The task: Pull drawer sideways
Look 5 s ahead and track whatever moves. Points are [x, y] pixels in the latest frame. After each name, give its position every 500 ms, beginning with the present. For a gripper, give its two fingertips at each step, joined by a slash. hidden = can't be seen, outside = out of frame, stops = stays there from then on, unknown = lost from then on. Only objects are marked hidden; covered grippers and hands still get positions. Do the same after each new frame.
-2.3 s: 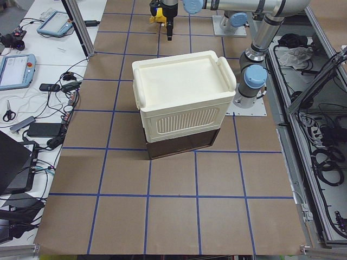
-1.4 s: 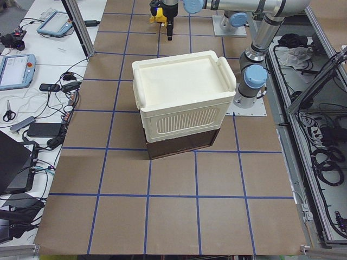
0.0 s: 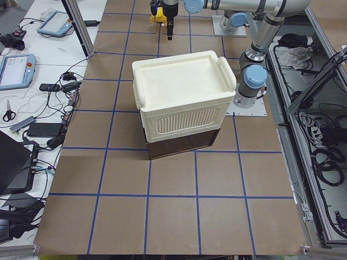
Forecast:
black robot gripper: [170, 40]/[170, 37] [170, 40]/[170, 37] [170, 40]/[170, 37] [170, 40]/[170, 37] [170, 40]/[170, 37] [171, 42]/[170, 39] [173, 48]/[173, 45] [176, 54]/[175, 50] [176, 61]/[175, 57] [174, 67]/[173, 64] [172, 74]/[171, 70]

